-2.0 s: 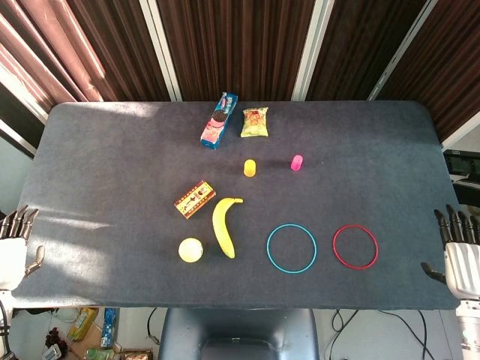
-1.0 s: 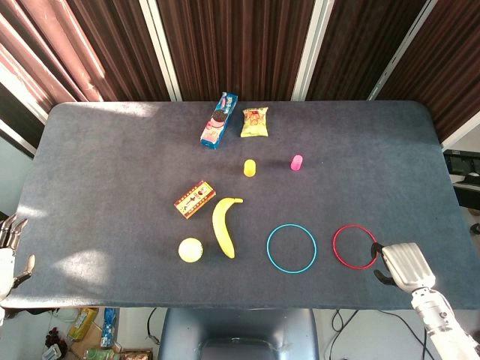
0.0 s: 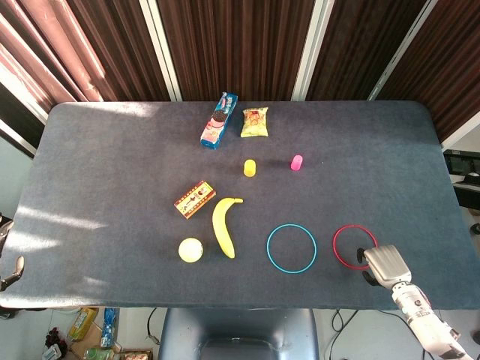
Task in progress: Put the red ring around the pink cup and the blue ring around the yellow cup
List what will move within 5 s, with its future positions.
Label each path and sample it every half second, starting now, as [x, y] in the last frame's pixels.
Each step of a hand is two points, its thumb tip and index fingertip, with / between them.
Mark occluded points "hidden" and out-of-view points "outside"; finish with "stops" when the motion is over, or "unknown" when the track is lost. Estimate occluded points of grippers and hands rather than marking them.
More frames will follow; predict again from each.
red ring: [355, 247] [355, 247] [357, 247] [364, 248] [361, 222] [325, 176] [307, 162] [296, 162] [291, 165] stops
left hand: [21, 257]/[13, 221] [20, 258]/[13, 222] [19, 259]/[12, 224] [19, 259]/[11, 226] [19, 260]/[12, 227] [20, 261]/[13, 227] [17, 262]/[9, 228] [13, 263]/[6, 229] [14, 263]/[7, 229] [17, 263]/[10, 229] [17, 263]/[11, 229]
right hand: [364, 272]/[360, 262] [365, 274]/[362, 264] [368, 274]/[364, 265] [371, 273]/[368, 267] [365, 247]/[365, 242] [329, 200]/[329, 196] [309, 184]/[310, 180] [299, 182]/[299, 178] [294, 184]/[295, 180] [295, 196]/[292, 185] [297, 234]/[293, 224]

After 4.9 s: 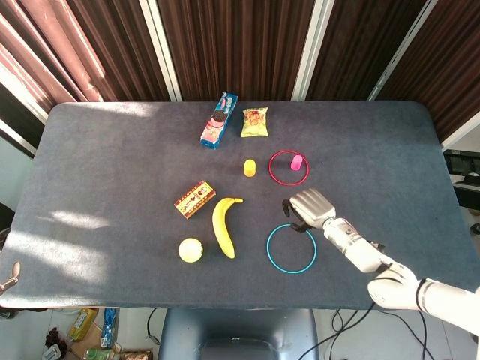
blue ring: [292, 248] [292, 248] [292, 248] [292, 248] [292, 247] [290, 241] [281, 205] [256, 180] [246, 164] [242, 171] [240, 174]
left hand: [17, 263]/[11, 229] [17, 263]/[11, 230] [14, 264]/[7, 231] [12, 265]/[6, 232] [12, 265]/[5, 232] [12, 265]/[5, 232] [13, 265]/[7, 232] [13, 266]/[6, 233] [9, 267]/[3, 234] stops
right hand: [292, 226]/[288, 215] [320, 268]/[315, 257] [308, 274]/[304, 264] [302, 275]/[299, 267] [301, 273]/[299, 268] [300, 267]/[298, 261] [289, 230]/[287, 224] [263, 205]/[262, 200] [251, 189]/[249, 183] [247, 195]/[246, 189] [247, 197]/[245, 189]

